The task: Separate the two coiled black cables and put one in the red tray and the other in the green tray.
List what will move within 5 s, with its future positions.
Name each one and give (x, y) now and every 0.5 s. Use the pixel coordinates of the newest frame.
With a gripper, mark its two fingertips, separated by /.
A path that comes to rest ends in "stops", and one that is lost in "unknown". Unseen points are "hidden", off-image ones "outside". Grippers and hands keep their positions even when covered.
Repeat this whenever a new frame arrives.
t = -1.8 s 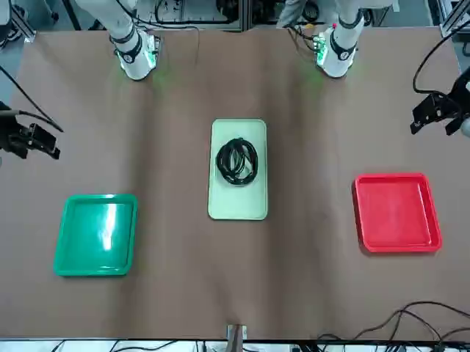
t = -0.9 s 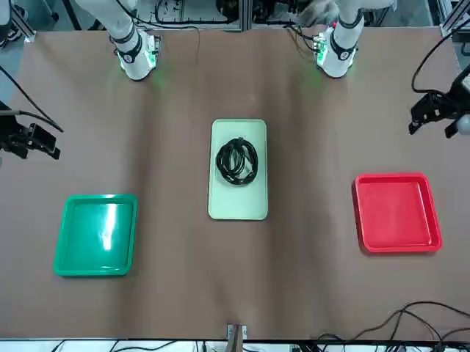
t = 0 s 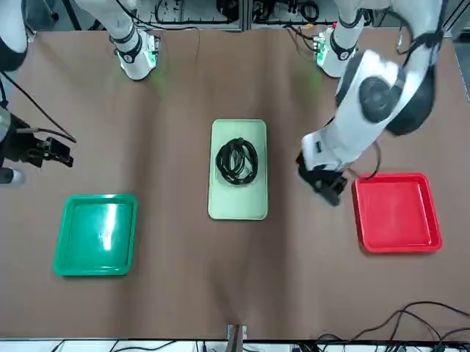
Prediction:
small coiled black cable: (235, 159) (235, 159) (235, 159) (235, 160) (236, 161) (236, 161) (236, 164) (234, 165) (232, 154) (229, 143) (226, 135)
large coiled black cable: (237, 161) (237, 161) (237, 161) (238, 162) (238, 163) (239, 164) (239, 167) (237, 169) (235, 157) (233, 146) (230, 137)
left gripper: (73, 158)/(71, 166) (83, 160)/(82, 167) (94, 162)/(93, 169) (104, 162)/(104, 169) (114, 159)/(113, 166) (123, 156)/(123, 163) (133, 154)/(133, 161) (145, 153)/(146, 160) (158, 154)/(160, 165) (171, 156)/(173, 170) (183, 155)/(186, 172)
right gripper: (298, 167)/(314, 180) (273, 171)/(288, 181) (248, 174)/(262, 181) (234, 176)/(246, 181) (235, 178)/(244, 181) (236, 179)/(243, 182) (236, 181)/(242, 183) (235, 181)/(240, 184) (233, 169)/(238, 171) (232, 156)/(237, 158) (230, 146)/(235, 148)

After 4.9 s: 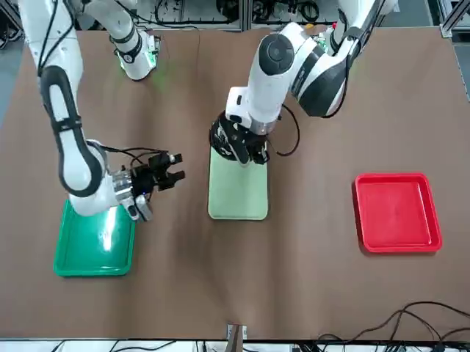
small coiled black cable: (227, 134) (222, 137) (218, 140) (215, 142) (214, 142) (208, 142) (194, 147) (168, 159) (136, 178) (111, 199) (101, 216)
large coiled black cable: (231, 136) (227, 139) (223, 141) (221, 143) (221, 143) (220, 142) (225, 144) (250, 161) (291, 185) (339, 200) (381, 202)
left gripper: (181, 157)/(184, 175) (187, 147)/(191, 164) (193, 138)/(197, 153) (198, 134)/(201, 144) (199, 136)/(201, 142) (193, 137)/(195, 143) (178, 142)/(180, 147) (152, 151)/(153, 155) (120, 168)/(120, 172) (95, 187)/(96, 192) (86, 203)/(86, 207)
right gripper: (231, 145)/(236, 147) (229, 148)/(233, 150) (227, 151)/(231, 153) (225, 153)/(230, 155) (225, 153)/(230, 155) (225, 152)/(229, 154) (233, 153)/(237, 155) (260, 171)/(264, 173) (304, 191)/(307, 195) (357, 200)/(358, 205) (401, 196)/(401, 202)

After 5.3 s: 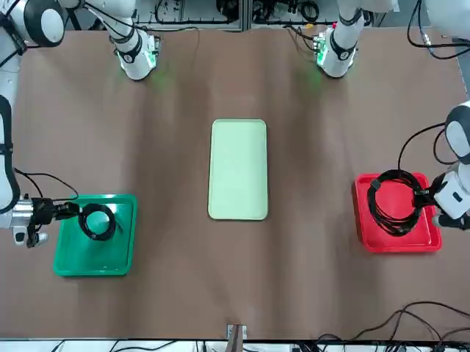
small coiled black cable: (98, 221) (103, 229) (105, 232) stops
large coiled black cable: (395, 202) (404, 204) (407, 210) (404, 215) (400, 217) stops
left gripper: (82, 208)/(82, 213) (84, 213)/(84, 217) (78, 212)/(78, 217) (60, 206)/(59, 212) (50, 189)/(48, 197) (48, 166)/(46, 174) (62, 139)/(60, 147) (62, 133)/(60, 141) stops
right gripper: (416, 196)/(416, 201) (422, 198)/(423, 203) (423, 204)/(424, 209) (420, 208)/(421, 213) (418, 208)/(420, 215) (422, 207)/(429, 221) (411, 193)/(443, 203) (415, 157)/(447, 157) (420, 140)/(455, 138) stops

